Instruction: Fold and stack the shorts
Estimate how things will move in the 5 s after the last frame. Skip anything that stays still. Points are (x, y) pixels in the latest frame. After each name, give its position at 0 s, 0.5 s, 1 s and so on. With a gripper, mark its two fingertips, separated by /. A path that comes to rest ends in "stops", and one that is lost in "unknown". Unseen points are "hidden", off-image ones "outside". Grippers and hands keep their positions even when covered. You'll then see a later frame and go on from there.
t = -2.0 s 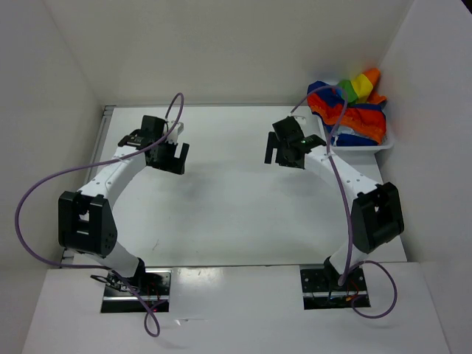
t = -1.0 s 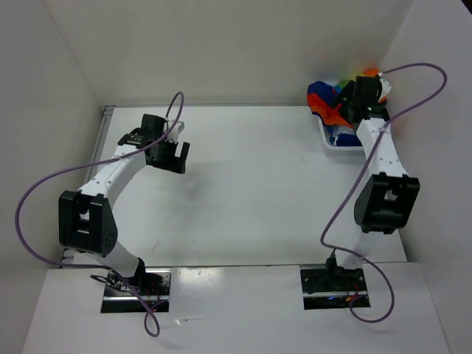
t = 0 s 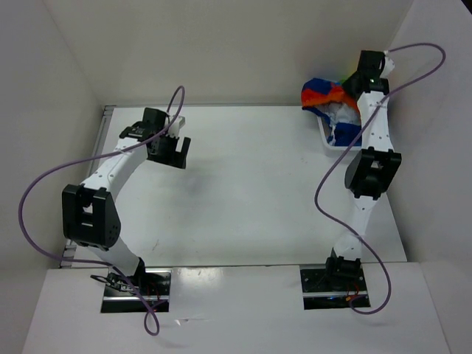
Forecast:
rainbow striped shorts: (342, 108) (296, 40) (231, 165) (228, 170) (228, 170) (227, 169) (226, 168) (230, 174) (238, 188) stops
robot's left gripper: (163, 161)/(185, 166) (149, 139)/(172, 142) (113, 133)/(138, 132) (141, 163)/(161, 161) (168, 178)/(183, 177) (178, 174)/(178, 174) (177, 176)/(177, 176) (165, 175)/(182, 176) (153, 190)/(171, 189) (159, 182)/(172, 182) (172, 185)/(172, 185)
robot's right gripper: (347, 89)/(347, 89) outside (249, 112)/(268, 118) (228, 180)/(244, 181) (210, 207)/(226, 207) (206, 203)/(219, 205) (211, 199)/(211, 199) (242, 198)/(242, 198) (262, 216)/(262, 216) stops

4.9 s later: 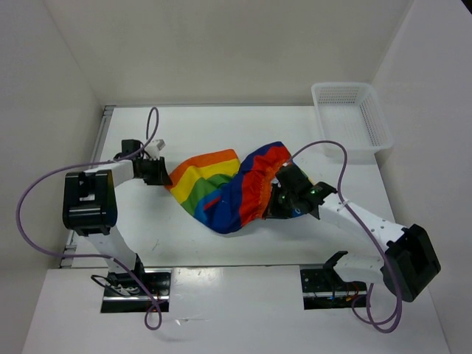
rainbow striped shorts: (238, 188) (241, 169) (236, 138) (224, 110) (194, 141) (216, 180) (222, 191) (230, 198) (232, 201) (225, 204) (224, 205)
robot's left gripper: (169, 183)/(172, 183) (167, 137)/(167, 137) (141, 69)/(141, 69) (86, 24)/(86, 24) (55, 28)/(55, 28) (140, 97)/(140, 97) (149, 116)/(149, 116) (155, 144)/(155, 144) (158, 141)/(158, 141) stops
robot's right gripper: (264, 215)/(264, 215) (265, 179)/(265, 179) (285, 115)/(285, 115) (323, 94)/(323, 94) (313, 123)/(313, 123) (281, 140)/(281, 140) (273, 139)/(273, 139) (287, 151)/(287, 151) (281, 156)/(281, 156) (276, 158)/(285, 166) (271, 156)/(280, 167)

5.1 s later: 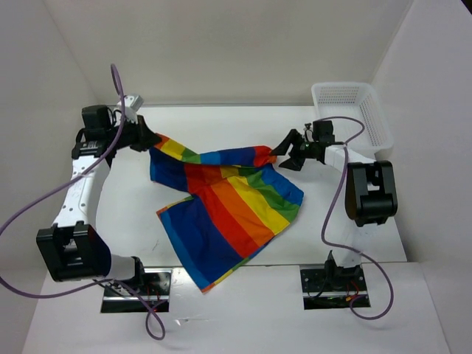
rainbow striped shorts: (224, 205) (223, 202) (223, 200) (220, 169) (216, 140) (223, 153) (227, 171) (227, 180) (227, 181) (228, 184) (229, 185)
robot's left gripper: (161, 138)/(161, 138) (161, 131)/(161, 131) (161, 131)/(161, 131) (153, 100)/(153, 100) (160, 71)/(160, 71) (167, 125)/(167, 125) (166, 166)/(166, 166) (167, 194)/(167, 194) (168, 199)/(168, 199) (169, 207)/(169, 207) (160, 182)/(171, 184)
robot's right gripper: (269, 154)/(279, 165) (264, 153)/(271, 161) (265, 151)/(265, 151) (266, 121)/(266, 121) (263, 114)/(263, 114) (282, 132)/(282, 132) (290, 166)/(290, 166) (292, 190)/(292, 190) (293, 193)/(293, 193) (294, 197)/(295, 198) (303, 187)/(303, 188)

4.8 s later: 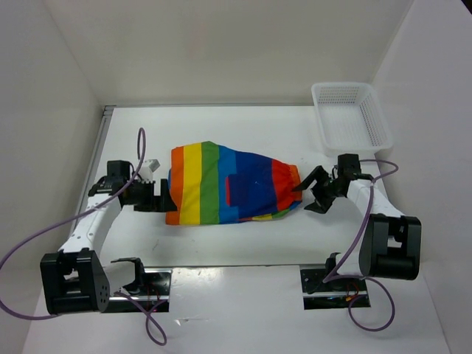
rainbow striped shorts: (229, 185) (229, 185) (230, 185) (231, 185) (231, 185) (231, 185) (231, 185) (243, 171) (237, 164) (227, 163) (231, 164)
robot's left gripper: (157, 207)/(176, 208) (184, 167)/(186, 168) (197, 182)/(199, 183) (219, 155)/(221, 157) (245, 180)/(247, 181) (244, 188)/(245, 190) (244, 189)/(245, 190) (234, 177)/(241, 181) (208, 175)/(212, 177) (186, 174)/(191, 175) (197, 179)/(201, 180)
robot's right gripper: (293, 190)/(305, 207) (291, 168)/(291, 168) (279, 182)/(279, 182) (276, 151)/(293, 163) (297, 162)/(314, 177) (289, 182)/(304, 198) (288, 189)/(294, 196) (301, 163)/(301, 163) (278, 145)/(278, 145) (264, 145)/(264, 145) (264, 140)/(264, 140)

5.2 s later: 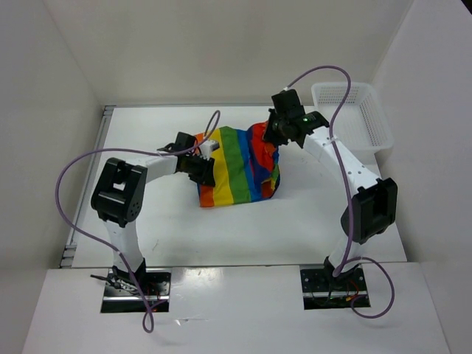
rainbow striped shorts: (237, 165) (223, 170) (218, 172) (212, 173) (214, 171) (211, 171) (207, 171) stops
robot's left gripper: (211, 183)/(214, 185) (190, 178)/(194, 179) (168, 180)/(172, 180) (173, 178)/(176, 178) (181, 186)/(182, 186) (182, 184)/(183, 184) (174, 182)/(175, 182) (169, 150)/(170, 150) (190, 180)/(190, 180) (188, 168)/(188, 168) (190, 155)/(191, 155)
robot's right gripper: (263, 140)/(263, 140) (237, 149)/(237, 149) (238, 150)/(238, 150) (225, 150)/(225, 150) (224, 151)/(224, 151) (180, 144)/(193, 143) (222, 158)/(222, 158) (238, 172)/(239, 172) (230, 189)/(230, 189) (227, 171)/(227, 171) (223, 142)/(223, 142)

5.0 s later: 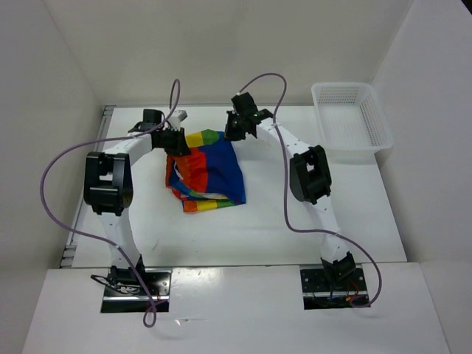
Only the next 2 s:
robot's left gripper: (190, 154)/(191, 154) (189, 153)/(190, 153) (177, 132)/(188, 134) (174, 135)/(188, 138) (167, 131)/(184, 136)
robot's right gripper: (223, 140)/(223, 140) (226, 147)/(226, 147) (210, 149)/(210, 149) (201, 159)/(218, 161) (269, 106)/(292, 114)

